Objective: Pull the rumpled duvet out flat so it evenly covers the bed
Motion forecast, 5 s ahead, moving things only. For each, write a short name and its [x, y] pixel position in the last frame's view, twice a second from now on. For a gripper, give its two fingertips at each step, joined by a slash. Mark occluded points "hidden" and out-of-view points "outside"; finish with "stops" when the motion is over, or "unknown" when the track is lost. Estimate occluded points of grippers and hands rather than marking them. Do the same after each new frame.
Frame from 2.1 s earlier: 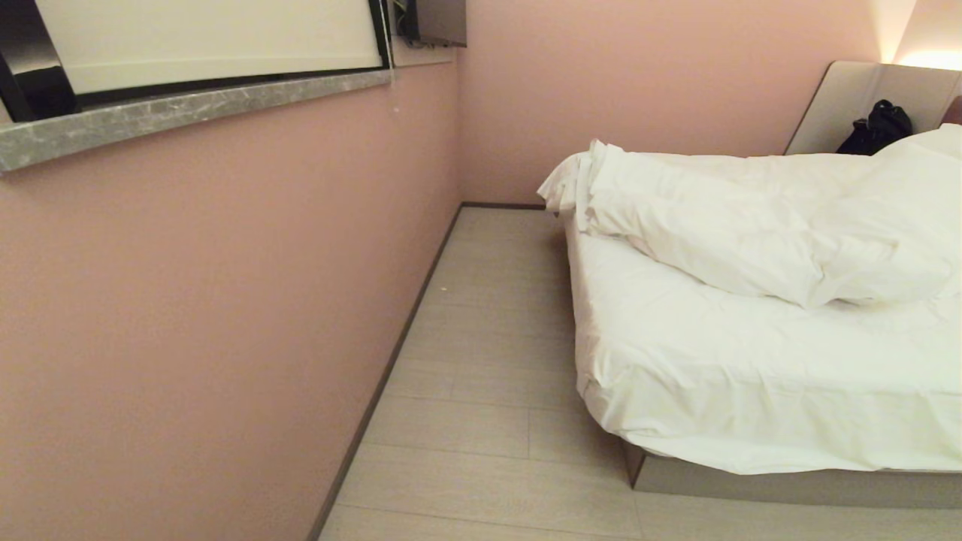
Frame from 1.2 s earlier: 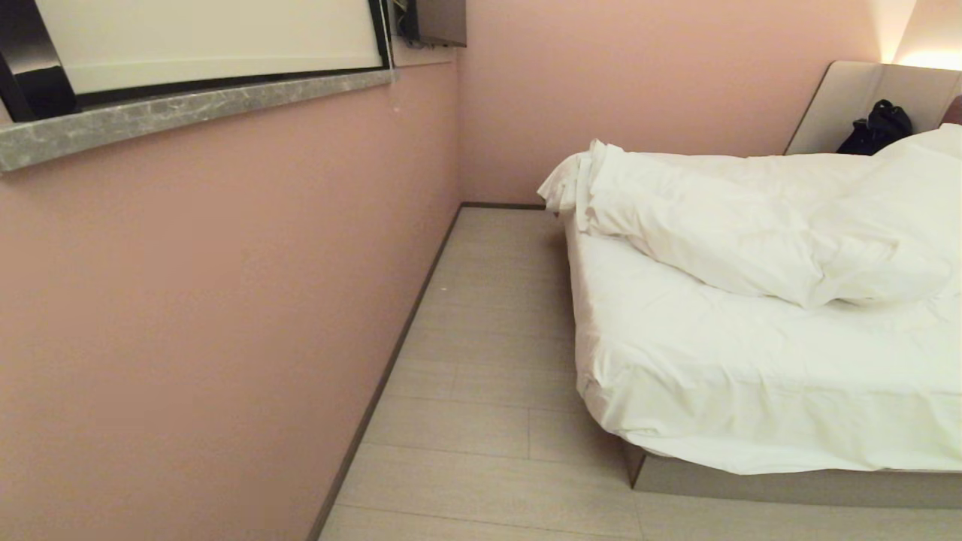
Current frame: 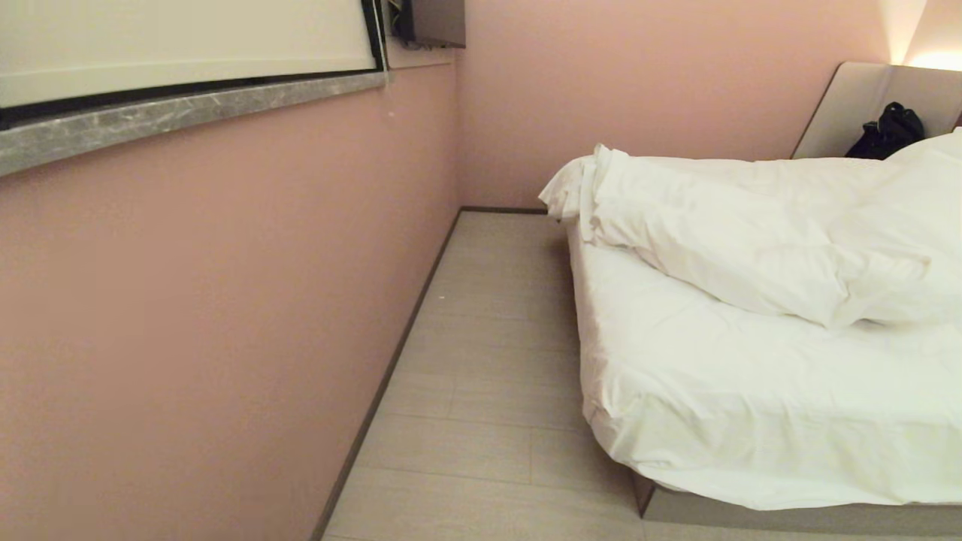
white duvet: [777, 228] [788, 245] [797, 259] [803, 264] [803, 264] [802, 265] [794, 267] [776, 271] [753, 274] [729, 275] [708, 277]

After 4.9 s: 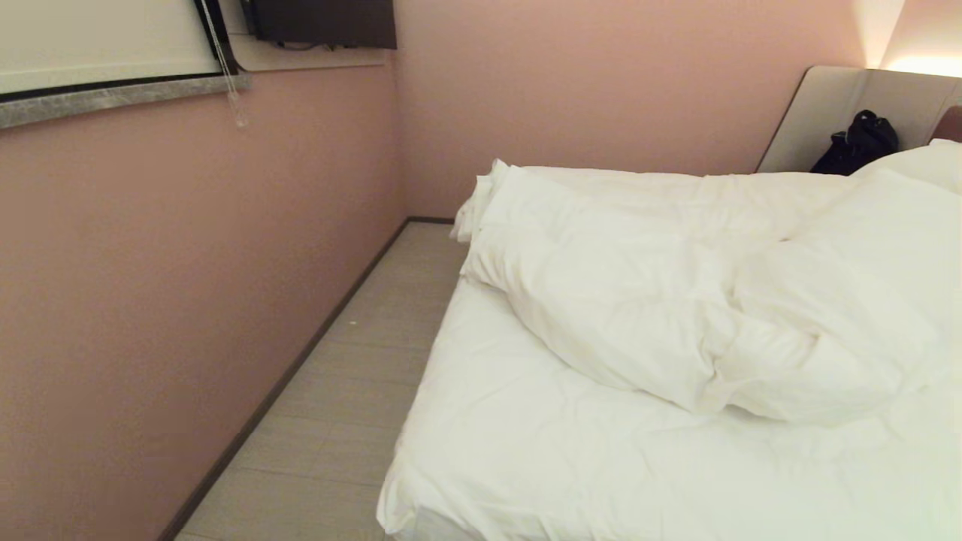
white duvet: [711, 277] [683, 277] [646, 277] [608, 277] [572, 277] [538, 277] [510, 277] [501, 271] [506, 260] [500, 258] [463, 259]

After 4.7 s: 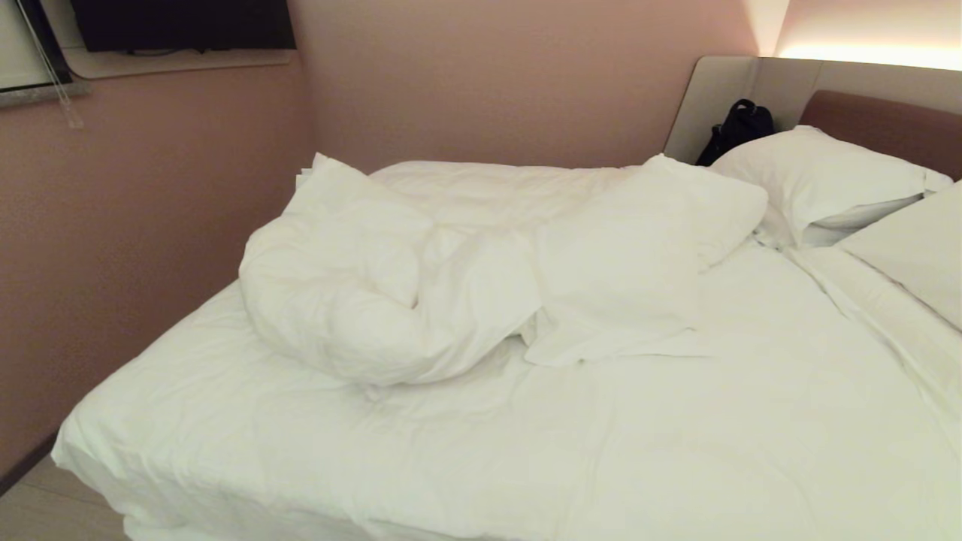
white duvet: [483, 258] [446, 260] [431, 260] stops
robot's right gripper: outside outside outside outside outside outside outside outside outside outside [887, 514]/[887, 514]

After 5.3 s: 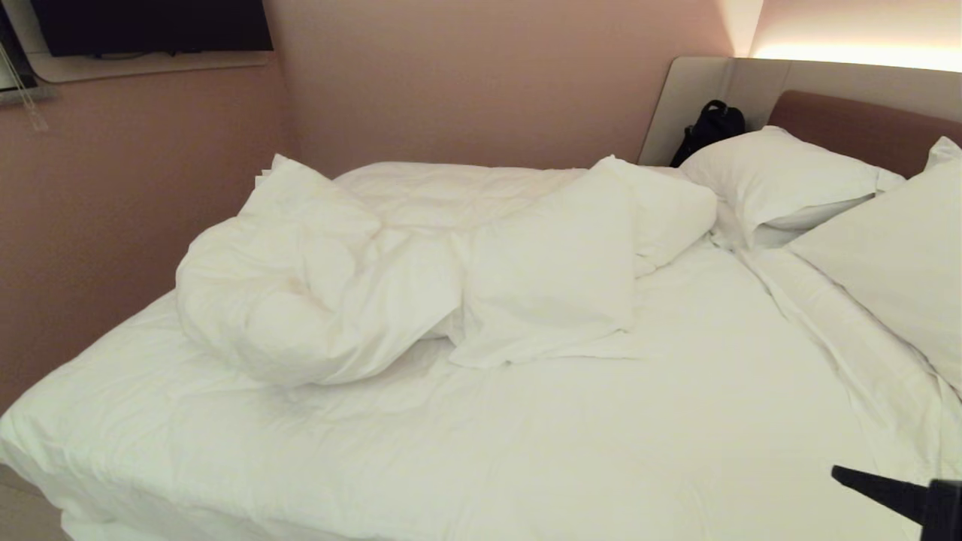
robot's right gripper: [823, 474]/[823, 474] [722, 409]/[722, 409] [655, 367]/[655, 367] [624, 374]/[624, 374] [613, 379]/[613, 379] [632, 373]/[632, 373] [626, 364]/[626, 364] [627, 359]/[627, 359] [629, 351]/[629, 351] [616, 348]/[640, 346] [604, 349]/[641, 344]

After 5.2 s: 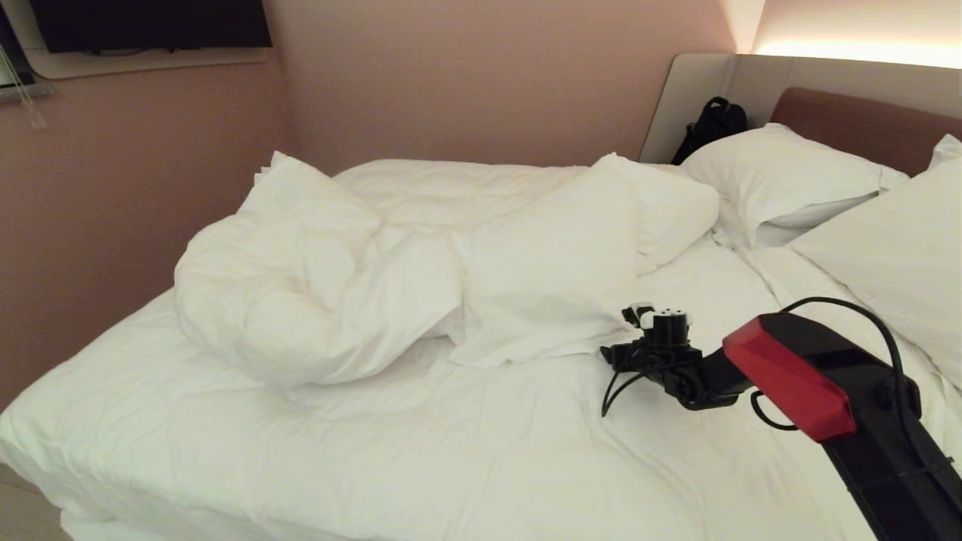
white duvet: [428, 260] [428, 260] [428, 260] [428, 260] [430, 260] [433, 262] [441, 266] [453, 280] [474, 299] [492, 310] [515, 324]
robot's right gripper: [595, 348]/[634, 343] [590, 351]/[632, 346] [608, 346]/[613, 346] [611, 344]/[611, 344] [617, 341]/[617, 341] [629, 344]/[629, 344] [651, 344]/[651, 344] [685, 387]/[685, 387] [739, 427]/[739, 427] [805, 413]/[805, 413] [882, 429]/[883, 429]

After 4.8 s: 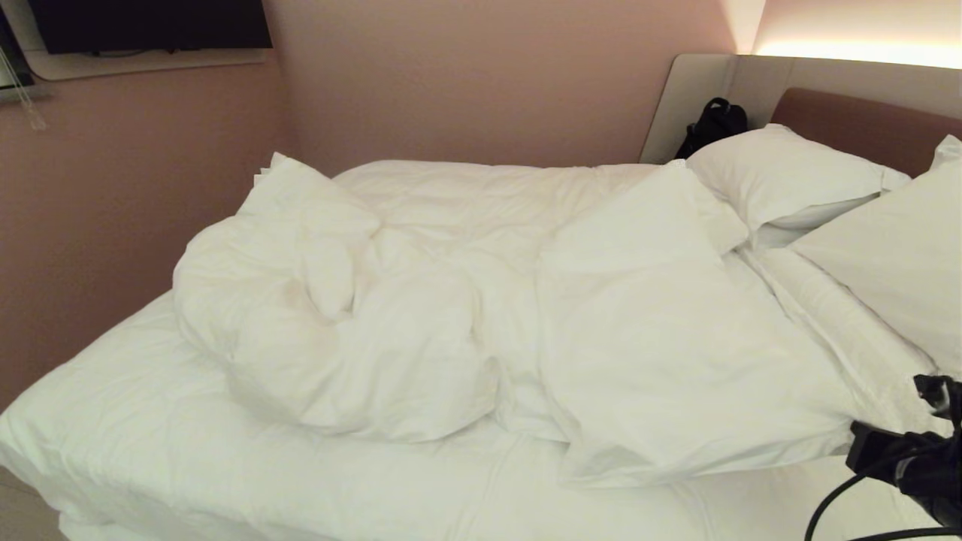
white duvet: [505, 320] [531, 331] [555, 336] [567, 331] [567, 344] [560, 355] [558, 359] [558, 359] [552, 359] [544, 358] [543, 358]
robot's right gripper: [848, 426]/[848, 426] [926, 424]/[926, 424] outside outside outside outside outside outside outside outside outside

